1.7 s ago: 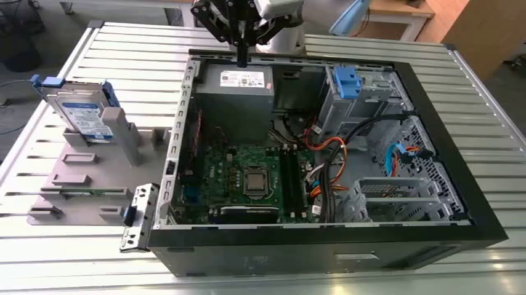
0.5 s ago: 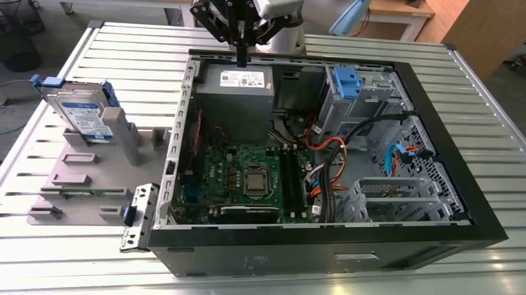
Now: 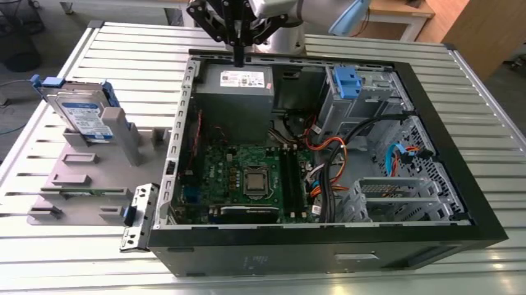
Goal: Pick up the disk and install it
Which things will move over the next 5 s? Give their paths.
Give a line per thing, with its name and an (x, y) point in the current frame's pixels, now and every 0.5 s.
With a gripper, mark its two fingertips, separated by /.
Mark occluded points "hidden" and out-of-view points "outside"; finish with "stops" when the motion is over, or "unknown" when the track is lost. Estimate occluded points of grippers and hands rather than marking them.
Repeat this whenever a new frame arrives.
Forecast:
gripper: (244, 67)/(243, 67) (240, 67)/(239, 67) (239, 67)/(239, 67) (238, 67)/(238, 67) (237, 67)/(236, 67) (235, 67)/(235, 67) (233, 67)/(233, 67) (229, 67)/(229, 67) (225, 67)/(225, 67) (220, 66)/(220, 66) (215, 66)/(215, 66)

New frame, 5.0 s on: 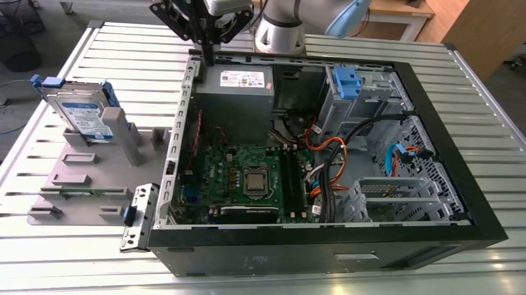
gripper: (215, 66)/(215, 66) (210, 66)/(209, 66) (208, 66)/(207, 66) (207, 66)/(207, 66) (206, 66)/(206, 66) (203, 66)/(202, 66) (198, 66)/(198, 66) (193, 66)/(192, 66) (187, 66)/(186, 66) (181, 66)/(180, 66) (174, 66)/(174, 66)

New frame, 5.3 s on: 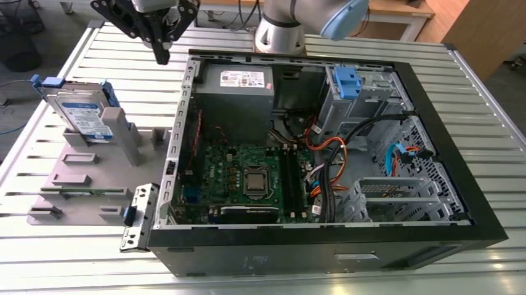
gripper: (170, 66)/(169, 66) (161, 66)/(161, 66) (151, 65)/(151, 65) (144, 65)/(143, 65) (141, 65)/(141, 65) (141, 65)/(141, 65) (140, 65)/(140, 65) (136, 65)/(136, 65) (134, 65)/(134, 65) stops

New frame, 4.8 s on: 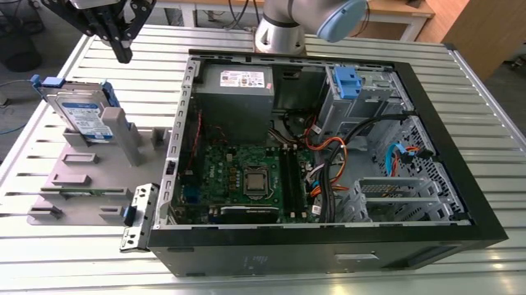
gripper: (133, 65)/(132, 65) (131, 65)/(131, 65) (128, 65)/(128, 65) (125, 65)/(124, 65) (123, 65)/(122, 65) (121, 65)/(120, 65) (119, 65)/(119, 65) (118, 65)/(118, 65) (117, 65)/(116, 65) stops

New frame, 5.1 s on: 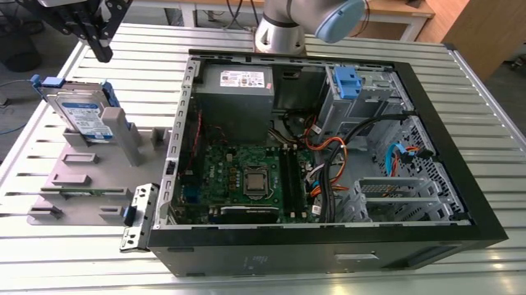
gripper: (113, 65)/(113, 65) (110, 65)/(110, 65) (107, 65)/(106, 65) (102, 65)/(102, 65) (96, 65)/(96, 65) (88, 65)/(88, 65) (80, 65)/(80, 65) (72, 65)/(72, 65) (68, 66)/(67, 66) stops

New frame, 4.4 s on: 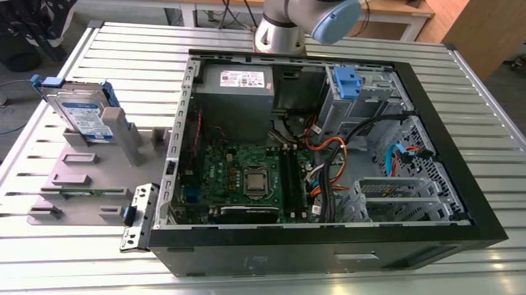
gripper: (67, 66)/(67, 66) (67, 67)/(67, 67) (69, 70)/(68, 70) (69, 72)/(68, 72) (65, 74)/(65, 74) (67, 78)/(67, 78) (70, 81)/(70, 81) (73, 81)/(73, 81) (74, 84)/(74, 83) stops

